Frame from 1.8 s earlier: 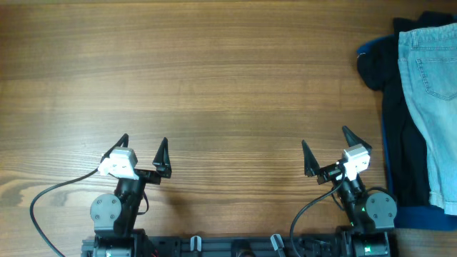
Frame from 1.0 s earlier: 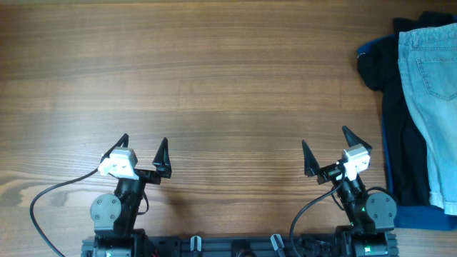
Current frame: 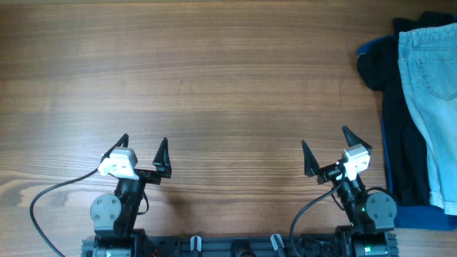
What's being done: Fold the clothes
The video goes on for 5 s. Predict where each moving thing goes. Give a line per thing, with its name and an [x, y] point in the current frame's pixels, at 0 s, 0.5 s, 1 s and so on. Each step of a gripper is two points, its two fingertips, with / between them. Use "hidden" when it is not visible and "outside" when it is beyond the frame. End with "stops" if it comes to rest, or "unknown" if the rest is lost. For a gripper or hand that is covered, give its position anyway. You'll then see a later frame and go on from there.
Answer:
robot's right gripper: [304, 141]/[341, 127] [304, 141]/[341, 127] [304, 141]/[341, 127] [304, 141]/[341, 127] [304, 141]/[341, 127] [304, 141]/[341, 127] [304, 141]/[341, 127] [304, 141]/[341, 127] [304, 141]/[341, 127] [309, 138]/[345, 127] [330, 109]/[370, 99]

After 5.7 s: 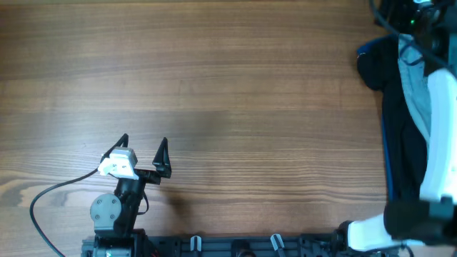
light blue denim shorts: [436, 109] [436, 109] [436, 109] [436, 109] [436, 109] [436, 109] [436, 109] [436, 109] [442, 111] [371, 93] [272, 105]
robot's right gripper: [387, 1]/[434, 7] [406, 36]/[436, 41] [400, 48]/[428, 54] [386, 43]/[412, 47] [392, 47]/[417, 50] [400, 52]/[419, 54] [398, 56]/[416, 58] [407, 58]/[409, 58] [432, 37]/[432, 37] [309, 17]/[310, 17] [171, 90]/[172, 90]

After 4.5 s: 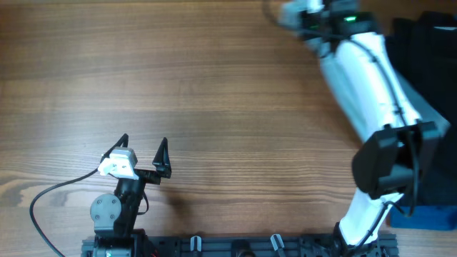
light blue denim shorts: [371, 93] [272, 105] [232, 111] stops
robot's left gripper: [128, 135]/[164, 138] [128, 135]/[164, 138] [128, 135]/[164, 138] [125, 127]/[163, 135] [116, 92]/[158, 97] [134, 89]/[168, 86] [141, 103]/[172, 91] [143, 109]/[168, 92] [141, 117]/[158, 102] [142, 118]/[152, 109] [148, 112]/[148, 111]
robot's right gripper: [309, 17]/[310, 17] [171, 90]/[172, 90] [183, 83]/[205, 70] [257, 90]/[287, 82] [282, 96]/[302, 93] [279, 118]/[291, 116] [250, 138]/[260, 131] [250, 139]/[260, 131] [251, 140]/[261, 132] [251, 141]/[261, 132] [247, 144]/[259, 132]

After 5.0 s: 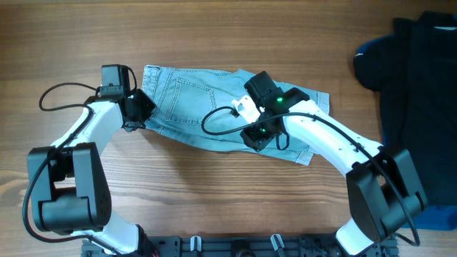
light blue denim shorts: [230, 113] [230, 113] [230, 113] [229, 112] [228, 112] [208, 107] [206, 102] [206, 102] [206, 102] [205, 99] [205, 92]
robot's left gripper: [148, 112]/[148, 111] [148, 112]/[149, 110] [147, 112]/[150, 110] [147, 112]/[150, 110] [149, 108]/[150, 107] [137, 51]/[137, 51] [141, 50]/[142, 50] [142, 50]/[142, 50] [141, 48]/[142, 47] [138, 45]/[138, 45] [142, 38]/[142, 37]
robot's right gripper: [247, 144]/[259, 132] [236, 143]/[244, 132] [239, 144]/[245, 136] [237, 145]/[242, 138] [242, 139]/[243, 138] [244, 83]/[245, 83] [229, 116]/[241, 102] [228, 133]/[240, 118] [250, 113]/[250, 113] [261, 63]/[262, 63] [258, 44]/[258, 44]

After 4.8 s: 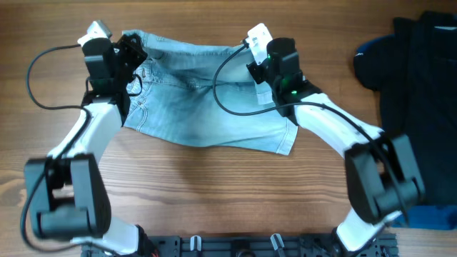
light blue denim shorts: [205, 94] [206, 89] [207, 86] [207, 86] [208, 85] [212, 85] [215, 84] [216, 84] [216, 84] [228, 98] [232, 110]
robot's left gripper: [136, 37]/[137, 37] [135, 47]/[154, 31] [123, 74]/[150, 55] [130, 93]/[156, 75] [130, 93]/[156, 75] [130, 93]/[156, 75] [137, 89]/[149, 81] [129, 104]/[129, 104] [136, 116]/[136, 116] [151, 137]/[151, 137] [155, 167]/[155, 167]
robot's right gripper: [256, 46]/[256, 46] [257, 42]/[279, 32] [263, 69]/[294, 57] [244, 92]/[261, 84] [256, 87]/[256, 87] [299, 27]/[299, 27] [293, 48]/[328, 42] [291, 124]/[292, 124] [278, 132]/[278, 132] [299, 150]/[299, 150] [311, 153]/[313, 153]

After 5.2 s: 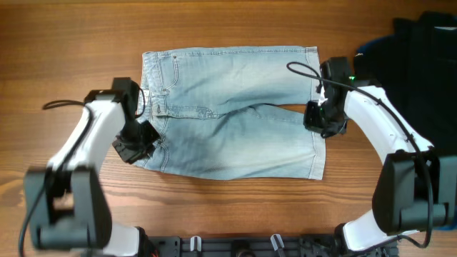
light blue denim shorts: [230, 113] [230, 113] [230, 114] [230, 114] [230, 114] [230, 114] [230, 114] [230, 114] [230, 114] [227, 114] [221, 114]
robot's left gripper: [151, 157]/[151, 157] [153, 88]/[153, 88] [161, 88]/[161, 88] [143, 76]/[157, 71] [124, 137]/[150, 119] [161, 78]/[161, 78] [146, 102]/[149, 100] [154, 116]/[162, 111] [157, 117]/[162, 114] [151, 104]/[151, 104] [144, 107]/[144, 107]
robot's right gripper: [310, 128]/[314, 129] [315, 74]/[315, 74] [314, 98]/[314, 98] [315, 96]/[329, 98] [310, 145]/[325, 151] [299, 115]/[316, 118] [298, 114]/[317, 118] [298, 113]/[317, 117] [298, 113]/[317, 116] [297, 112]/[317, 116] [316, 111]/[333, 114]

